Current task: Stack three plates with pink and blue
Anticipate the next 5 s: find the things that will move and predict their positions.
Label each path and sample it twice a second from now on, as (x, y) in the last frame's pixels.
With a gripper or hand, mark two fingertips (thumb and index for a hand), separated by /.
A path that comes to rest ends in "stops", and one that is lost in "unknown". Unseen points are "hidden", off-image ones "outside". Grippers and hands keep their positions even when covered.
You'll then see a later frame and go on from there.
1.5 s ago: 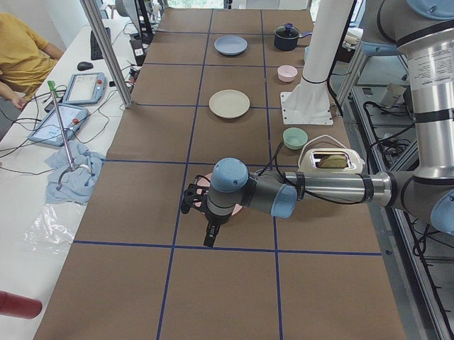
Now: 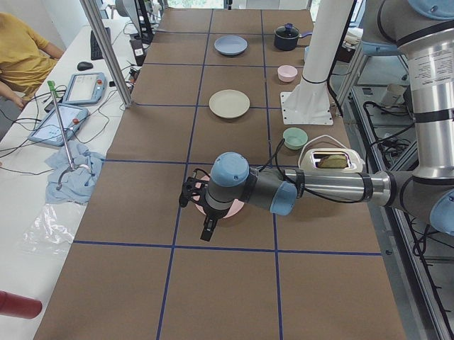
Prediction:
pink plate: (220, 195) (220, 195) (220, 195) (220, 195) (220, 195) (220, 195) (221, 192) (221, 190) (224, 160) (226, 122) (229, 95)
human hand on the left: (27, 101)/(25, 108) (30, 98)/(28, 105) (32, 96)/(31, 102) (33, 94)/(33, 100) stops
robot's left gripper: (206, 232)/(214, 208) (201, 230)/(209, 208) (200, 227)/(210, 207) (203, 226)/(213, 207) (205, 226)/(214, 208) (205, 224)/(215, 207) (206, 222)/(214, 208) (211, 217)/(212, 215) (212, 185)/(212, 184) (213, 139)/(213, 138) (226, 112)/(226, 111)

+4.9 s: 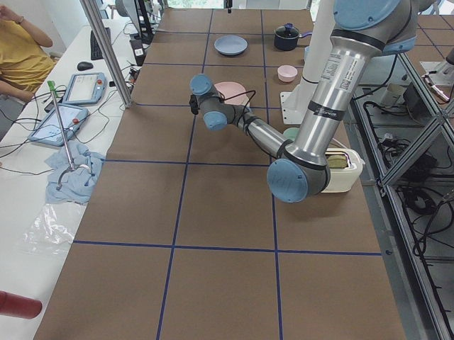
robot's left gripper: (223, 115)/(223, 114) (228, 111)/(228, 110) (228, 111)/(228, 110) (227, 112)/(227, 112) (228, 113)/(228, 112) (228, 113)/(229, 111) (227, 116)/(227, 109) (218, 119)/(218, 112) (215, 123)/(215, 116) stops
robot's right gripper: (229, 13)/(227, 8) (230, 13)/(227, 9) (230, 13)/(227, 9) (230, 13)/(227, 9) (230, 13)/(228, 9) (230, 13)/(227, 9) (230, 14)/(227, 9) (230, 21)/(229, 16) (229, 29)/(228, 24) (229, 33)/(228, 29) (230, 37)/(229, 33)

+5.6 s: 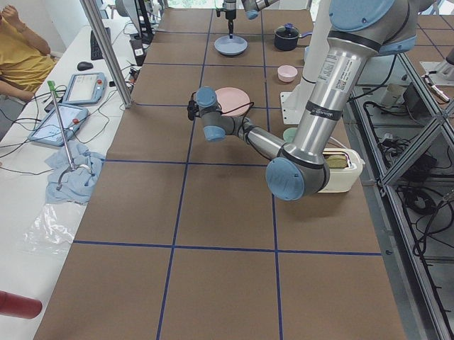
blue plate: (231, 45) (231, 45) (230, 45) (228, 46) (220, 51) (215, 70) (222, 84) (229, 92) (229, 96) (229, 100) (229, 101)
human hand on the left: (33, 93)/(34, 98) (33, 93)/(34, 98) (33, 93)/(34, 98) (33, 93)/(34, 98) (33, 93)/(34, 98) (33, 93)/(34, 98) (33, 93)/(34, 98) (31, 86)/(32, 92) (24, 66)/(26, 72) (16, 47)/(19, 52) (13, 38)/(17, 43)
human hand on the right: (4, 14)/(6, 7) (4, 14)/(6, 7) (3, 14)/(6, 6) (2, 13)/(4, 6) (6, 16)/(8, 9) (15, 23)/(17, 17) (15, 23)/(18, 18) (15, 22)/(17, 18) (19, 25)/(21, 20) (23, 27)/(25, 23) outside
robot's left gripper: (215, 125)/(215, 117) (215, 125)/(215, 117) (215, 125)/(215, 116) (215, 125)/(215, 116) (213, 125)/(214, 117) (210, 132)/(210, 123) (207, 138)/(208, 129) stops
robot's right gripper: (231, 38)/(230, 35) (230, 39)/(230, 37) (230, 39)/(230, 38) (228, 38)/(228, 37) (219, 38)/(219, 38) (215, 59)/(215, 59) (226, 78)/(227, 77) (234, 82)/(234, 82) (234, 85)/(234, 85) stops

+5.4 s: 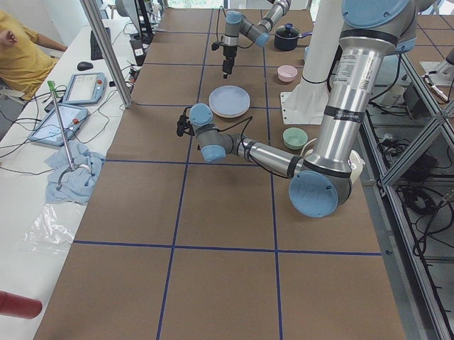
human hand on the left: (11, 33)/(16, 38) (14, 34)/(17, 39) (16, 35)/(19, 40) (17, 36)/(21, 40) (18, 38)/(22, 41) (16, 39)/(20, 44) (14, 41)/(18, 46) (23, 63)/(26, 68) (33, 88)/(34, 93) stops
human hand on the right: outside outside (6, 30)/(2, 33) (7, 30)/(3, 34) (9, 30)/(6, 35) (16, 30)/(13, 35) (23, 30)/(21, 35) (14, 25)/(12, 24) (4, 19)/(1, 13) (4, 14)/(2, 7) (4, 14)/(2, 7)
robot's left gripper: (203, 146)/(205, 136) (189, 172)/(194, 163) (175, 214)/(182, 204) (163, 241)/(178, 220) (165, 245)/(178, 222) (165, 241)/(178, 218) (165, 240)/(178, 217) (165, 237)/(178, 214) (166, 229)/(179, 206) (166, 222)/(180, 200) (169, 226)/(183, 204)
robot's right gripper: (225, 78)/(229, 74) (219, 61)/(221, 56) (220, 37)/(220, 32) (221, 18)/(220, 12) (221, 13)/(220, 7) stops

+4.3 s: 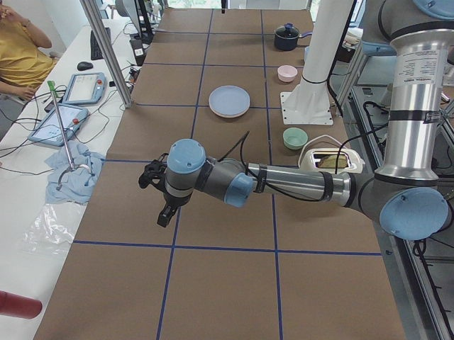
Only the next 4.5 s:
robot's left gripper: (166, 222)/(180, 200) (166, 224)/(181, 202) (171, 229)/(185, 206) (172, 230)/(185, 207) (172, 229)/(185, 207) (172, 229)/(185, 207) (170, 228)/(184, 205) stops

